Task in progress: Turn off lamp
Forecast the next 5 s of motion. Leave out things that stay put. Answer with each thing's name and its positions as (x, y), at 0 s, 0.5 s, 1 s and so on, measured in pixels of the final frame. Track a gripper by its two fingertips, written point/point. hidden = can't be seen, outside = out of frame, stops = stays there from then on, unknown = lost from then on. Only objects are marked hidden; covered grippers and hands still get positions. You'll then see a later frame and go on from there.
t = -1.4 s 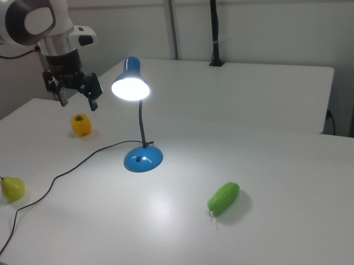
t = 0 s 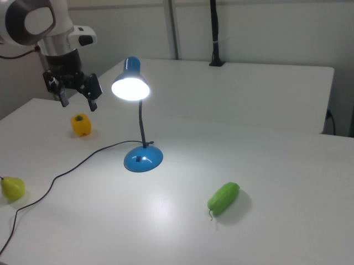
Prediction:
gripper: (94, 109)/(68, 106) (87, 112)/(77, 110) (83, 110)/(82, 110) (83, 110)/(83, 110) (85, 114)/(85, 114) (97, 118)/(96, 118) (116, 123)/(115, 123) (122, 133)/(122, 133) (124, 146)/(124, 146) (127, 152)/(127, 151) (132, 153)/(131, 153)

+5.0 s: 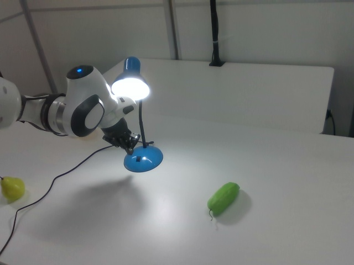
gripper: (132, 153)/(132, 153) (136, 153)/(135, 153) (137, 157)/(137, 157) (138, 158)/(138, 158) (139, 159)/(138, 159) (139, 160)/(138, 160) (138, 164)/(137, 164) (127, 173)/(127, 173) (104, 170)/(91, 169) (91, 144)/(66, 141) (78, 118)/(53, 112)

